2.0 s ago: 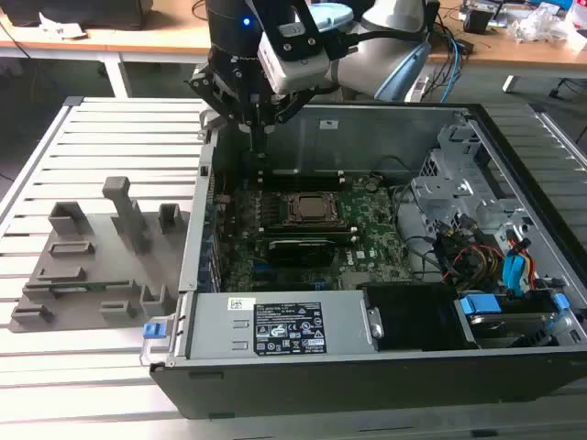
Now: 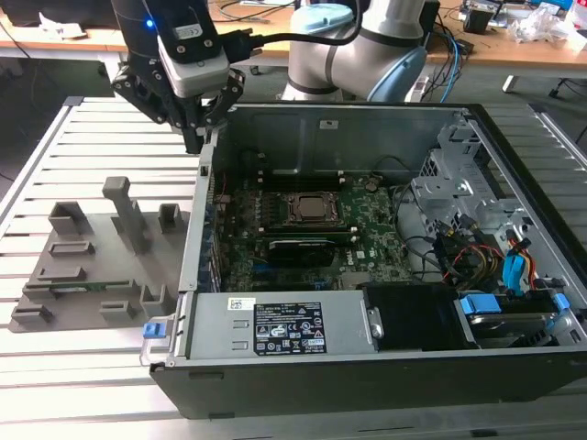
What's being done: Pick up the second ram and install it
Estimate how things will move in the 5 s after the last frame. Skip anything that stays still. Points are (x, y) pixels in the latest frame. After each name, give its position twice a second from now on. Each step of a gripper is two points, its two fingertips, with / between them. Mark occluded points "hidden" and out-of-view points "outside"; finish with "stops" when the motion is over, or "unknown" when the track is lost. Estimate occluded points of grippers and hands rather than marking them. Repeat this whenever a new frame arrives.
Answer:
gripper: (197, 165)/(197, 165) (186, 165)/(186, 165) (170, 166)/(170, 166) (152, 166)/(152, 166) (125, 167)/(125, 167) (97, 168)/(96, 168) (78, 169)/(78, 169) (67, 181)/(66, 181) (60, 193)/(59, 193) (56, 200)/(56, 200) (54, 203)/(54, 203)

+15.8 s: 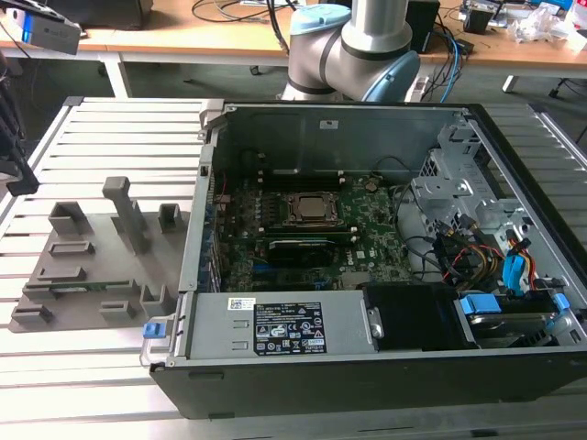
gripper: (39, 208)/(39, 209) (39, 209)/(39, 209) (39, 210)/(39, 210) (39, 210)/(39, 210) (40, 210)/(40, 210) (41, 209)/(41, 210) (42, 209)/(42, 209) (43, 208)/(43, 208) (44, 206)/(42, 211) (48, 199)/(37, 218) (53, 207)/(42, 225)

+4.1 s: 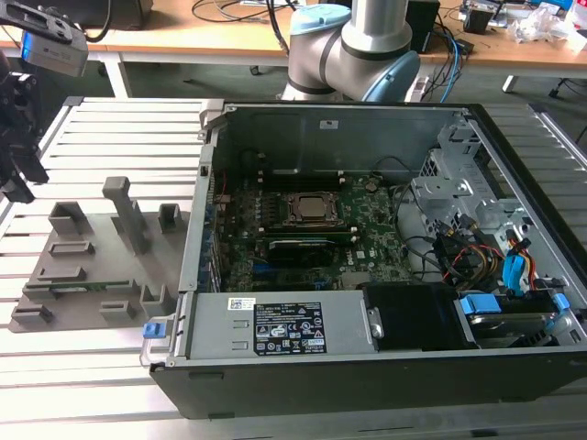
gripper: (45, 205)/(41, 212) (48, 199)/(37, 218) (54, 208)/(43, 226) (56, 211)/(45, 229) (59, 216)/(49, 234) (61, 219)/(51, 237) (63, 222)/(53, 240) (65, 225)/(55, 243) (67, 229)/(58, 247) (69, 232)/(60, 250) (71, 234)/(62, 252)

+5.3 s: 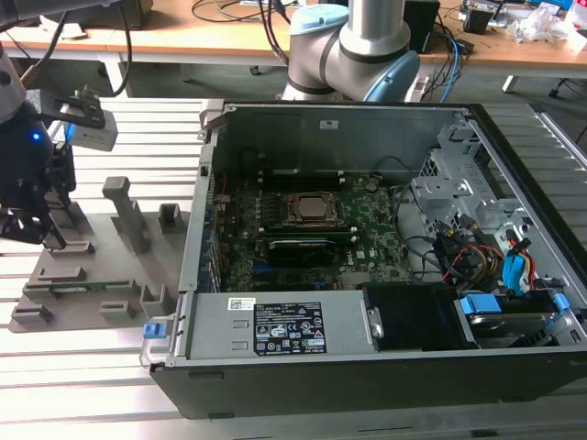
gripper: (75, 240)/(66, 257) (77, 243)/(68, 260) (78, 245)/(70, 263) (80, 248)/(72, 266) (82, 250)/(74, 268) (83, 252)/(75, 270) (85, 255)/(77, 272) (86, 257)/(78, 274) (88, 259)/(80, 276) (89, 262)/(82, 279) (91, 264)/(83, 281)

